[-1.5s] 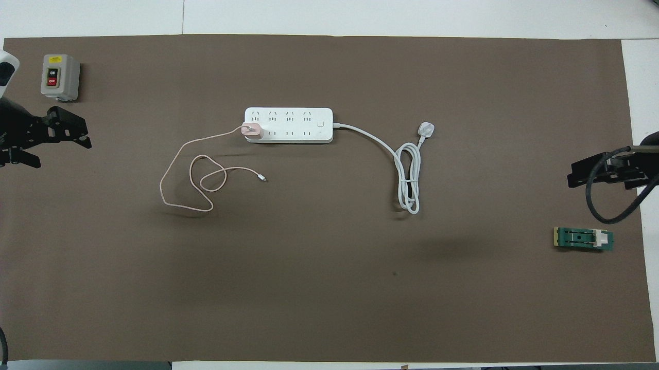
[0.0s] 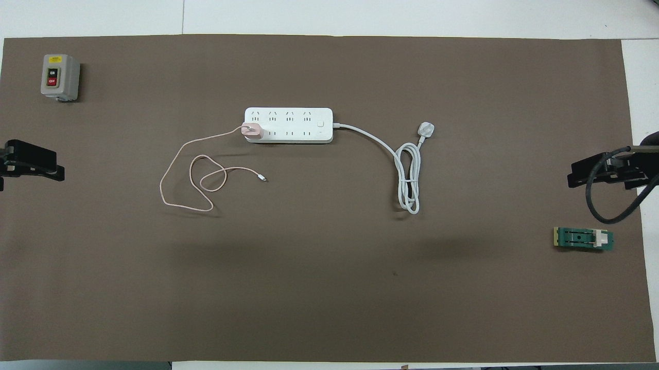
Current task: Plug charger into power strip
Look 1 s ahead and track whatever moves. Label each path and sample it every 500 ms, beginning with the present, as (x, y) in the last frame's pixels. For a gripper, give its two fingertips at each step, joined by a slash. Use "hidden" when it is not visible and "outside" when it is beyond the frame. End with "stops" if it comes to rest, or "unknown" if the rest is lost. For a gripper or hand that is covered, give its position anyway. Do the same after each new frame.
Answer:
robot's left gripper: (58, 174)/(0, 184) (82, 174)/(28, 181) (91, 182)/(38, 185)

